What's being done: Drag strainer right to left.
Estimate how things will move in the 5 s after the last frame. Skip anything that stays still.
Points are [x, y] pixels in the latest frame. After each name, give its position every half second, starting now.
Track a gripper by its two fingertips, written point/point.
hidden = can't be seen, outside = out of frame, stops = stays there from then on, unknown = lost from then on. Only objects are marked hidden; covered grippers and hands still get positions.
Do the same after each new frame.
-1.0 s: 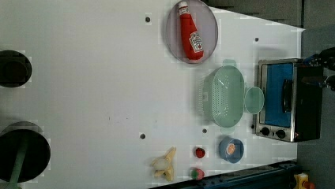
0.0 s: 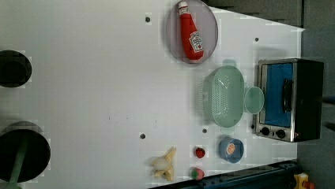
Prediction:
green oval strainer: [224, 97] [224, 97] [224, 97] [221, 96] [219, 95] [203, 99] [191, 103] [181, 98] [170, 94] [158, 93] [139, 96]
black robot gripper: [322, 99]/[323, 121] [235, 97]/[248, 117] [219, 91]/[225, 113] [211, 87]/[212, 112] [208, 84]/[209, 110] [189, 89]/[191, 116] [176, 91]/[177, 119] [163, 86]/[164, 114] [150, 81]/[151, 109] [136, 78]/[137, 107] [117, 83]/[118, 113]

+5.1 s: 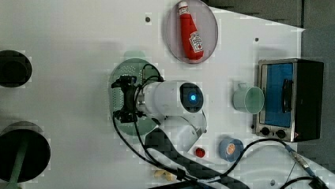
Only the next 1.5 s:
green oval strainer: [134, 97] [131, 97] [129, 98] [127, 98]
black robot gripper: [111, 85]/[114, 115] [151, 84]/[158, 114] [191, 82]/[202, 112] [226, 81]/[241, 111]

